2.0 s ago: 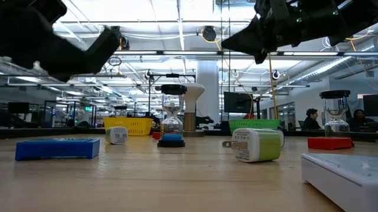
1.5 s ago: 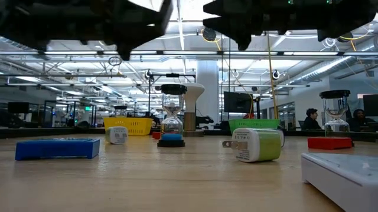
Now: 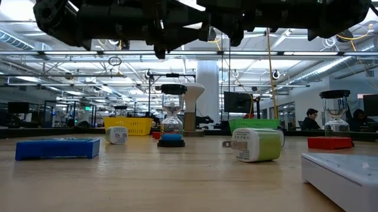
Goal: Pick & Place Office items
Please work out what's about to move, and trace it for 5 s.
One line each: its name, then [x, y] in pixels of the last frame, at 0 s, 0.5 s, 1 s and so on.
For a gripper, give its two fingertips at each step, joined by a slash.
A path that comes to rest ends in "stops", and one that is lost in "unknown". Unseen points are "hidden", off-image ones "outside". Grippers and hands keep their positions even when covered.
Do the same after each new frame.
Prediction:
small black stick-shaped item: [205, 28] [216, 38] [253, 37] [309, 31] hidden hidden hidden hidden hidden hidden hidden
robot's left gripper: [204, 32]/[206, 17] [169, 47]/[168, 39] [151, 60]/[151, 57] stops
robot's right gripper: [197, 2]/[197, 13] [202, 24]/[205, 32] [233, 27]/[237, 33] [308, 30]/[311, 39] outside outside outside outside outside outside outside

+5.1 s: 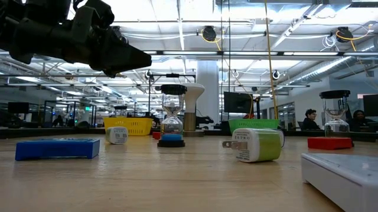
purple and white USB charger: [271, 138] [271, 138] [271, 138] [271, 138] [271, 138] [271, 138] [271, 138] [271, 138] [289, 139] [296, 139] [298, 140]
robot's right gripper: outside outside outside outside [360, 46]/[360, 46] [283, 83]/[284, 84] [267, 98]/[262, 101] [272, 124]/[282, 123] [268, 142]/[280, 141] [265, 131]/[273, 132] [290, 126]/[304, 126]

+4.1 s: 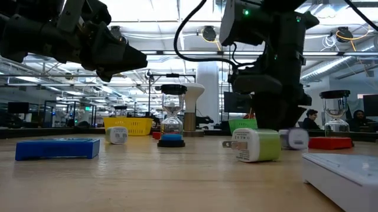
purple and white USB charger: [293, 139] [297, 139] [298, 140] [294, 140] [292, 140] [292, 140] [281, 131] [250, 122] [208, 115] [194, 118] [182, 123]
robot's left gripper: [147, 62]/[145, 57] [147, 62]/[145, 57] [147, 62]/[145, 57] [147, 62]/[145, 57] [147, 62]/[145, 57] [147, 62]/[145, 57] [147, 62]/[145, 57] [147, 62]/[145, 57] [147, 62]/[146, 57] [149, 92]/[151, 91] [155, 113]/[155, 113]
robot's right gripper: [271, 147]/[281, 145] [267, 125]/[277, 126] [288, 128]/[302, 128] [277, 132]/[286, 134] [269, 121]/[273, 124] [286, 131]/[283, 130] [286, 148]/[283, 145] [219, 109]/[222, 107] [199, 113]/[203, 113] [181, 112]/[185, 113] [166, 121]/[170, 121]

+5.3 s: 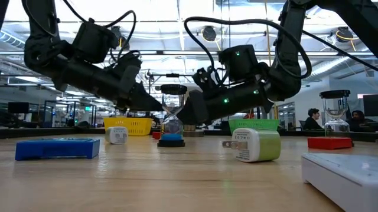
purple and white USB charger: [180, 124] [178, 126] [177, 133] [178, 134] [178, 134] [178, 134] [178, 134] [178, 134] [178, 134] [180, 129] [198, 111]
robot's left gripper: [165, 109]/[165, 109] [169, 117]/[169, 117] [170, 116]/[170, 116] [156, 102]/[156, 102] [143, 96]/[143, 96] stops
robot's right gripper: [167, 121]/[170, 121] [167, 122]/[171, 123] [167, 124]/[172, 125] [171, 97]/[178, 101] [187, 101]/[188, 101] [185, 100]/[186, 100] [182, 111]/[182, 111] [174, 112]/[178, 113] [176, 127]/[183, 128] [175, 131]/[179, 131] [188, 97]/[192, 99]

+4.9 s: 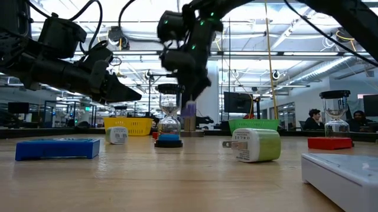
purple and white USB charger: [188, 109] [238, 121] [259, 129] [259, 133] [257, 133] [255, 133] [255, 133] [254, 129] [252, 122] hidden hidden
robot's right gripper: [183, 105]/[187, 107] [233, 116]/[236, 116] [258, 131]/[263, 130] [256, 130]/[261, 130] [252, 118]/[262, 119] [251, 114]/[256, 114] [254, 124]/[254, 122] [255, 132]/[254, 130] [243, 103]/[247, 103] [246, 121]/[251, 121] [244, 126]/[249, 127]

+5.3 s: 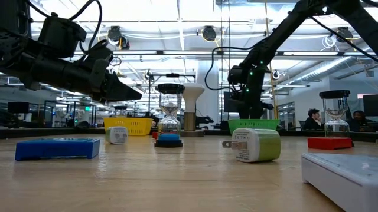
robot's left gripper: [142, 97]/[142, 96] [142, 97]/[142, 96] [142, 97]/[142, 96] [142, 97]/[142, 96] [142, 97]/[142, 96] [142, 97]/[142, 96] [142, 97]/[142, 96] [142, 97]/[142, 96] [142, 97]/[142, 96] [142, 97]/[142, 97] [150, 88]/[150, 88]
robot's right gripper: [243, 127]/[250, 127] [240, 112]/[247, 112] [255, 120]/[256, 120] [252, 124]/[253, 124] [250, 120]/[251, 120] [246, 123]/[246, 123] [252, 120]/[252, 120] [250, 124]/[250, 124] [244, 114]/[244, 114] [233, 98]/[233, 98] [226, 88]/[226, 88]

